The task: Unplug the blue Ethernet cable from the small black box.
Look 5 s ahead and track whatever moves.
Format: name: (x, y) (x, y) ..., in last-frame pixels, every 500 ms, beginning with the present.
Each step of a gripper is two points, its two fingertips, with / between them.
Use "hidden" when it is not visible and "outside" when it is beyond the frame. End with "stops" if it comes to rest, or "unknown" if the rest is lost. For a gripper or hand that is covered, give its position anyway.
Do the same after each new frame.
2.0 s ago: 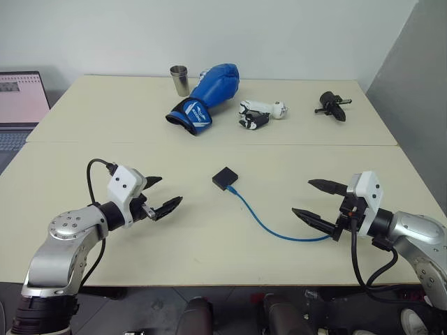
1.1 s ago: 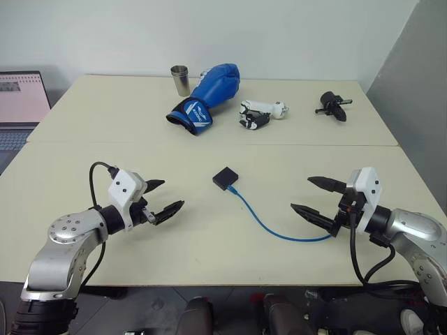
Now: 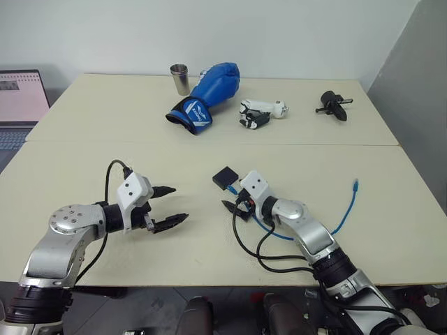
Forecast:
small black box: (225, 178) (226, 178) (231, 177) (233, 178) (227, 175) (216, 172) stops
blue Ethernet cable: (299, 239) (299, 239) (302, 242) (305, 243) (306, 235) (305, 222) stops
left gripper: (177, 190)/(189, 214) (178, 191)/(189, 216) (182, 188)/(194, 212) (189, 171)/(201, 195) (197, 165)/(208, 185) (210, 168)/(215, 183) (216, 175)/(217, 183) stops
right gripper: (240, 181)/(221, 200) (235, 185)/(224, 194) (242, 184)/(237, 189) (243, 185)/(239, 190) (239, 181)/(237, 187) (231, 175)/(232, 183) (229, 177)/(230, 184) (231, 178)/(231, 191) (236, 178)/(232, 197) (239, 174)/(233, 190) (237, 174)/(231, 186)

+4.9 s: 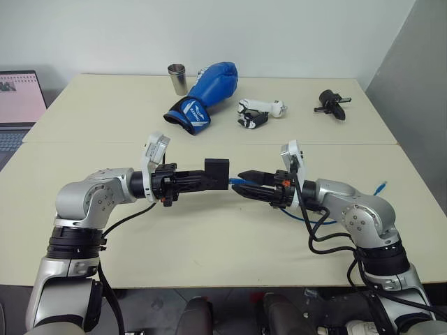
blue Ethernet cable: (306, 221) (306, 222) (305, 224) (304, 225) (304, 226) (304, 227) (303, 228) (303, 228) (304, 230) (311, 238) (331, 226)
right gripper: (237, 174)/(231, 186) (235, 174)/(229, 184) (234, 177)/(230, 183) (233, 178)/(231, 182) (232, 177)/(229, 183) (232, 177)/(228, 183) (232, 178)/(228, 184) (232, 180)/(230, 184) (235, 181)/(233, 184) (248, 182)/(245, 185) (290, 154)/(285, 157)

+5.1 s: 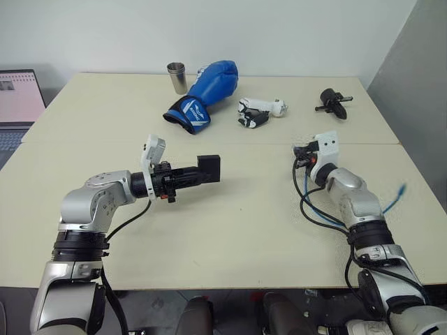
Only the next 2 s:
small black box: (209, 169) (189, 144) (150, 158) (146, 163) (146, 163)
left gripper: (210, 172)/(211, 176) (191, 146)/(193, 150) (149, 158)/(154, 161) (142, 163)/(154, 167) (124, 167)/(156, 170)
right gripper: (300, 147)/(295, 149) (296, 147)/(279, 158) (245, 163)/(234, 185) (240, 179)/(233, 204) (240, 174)/(231, 198)

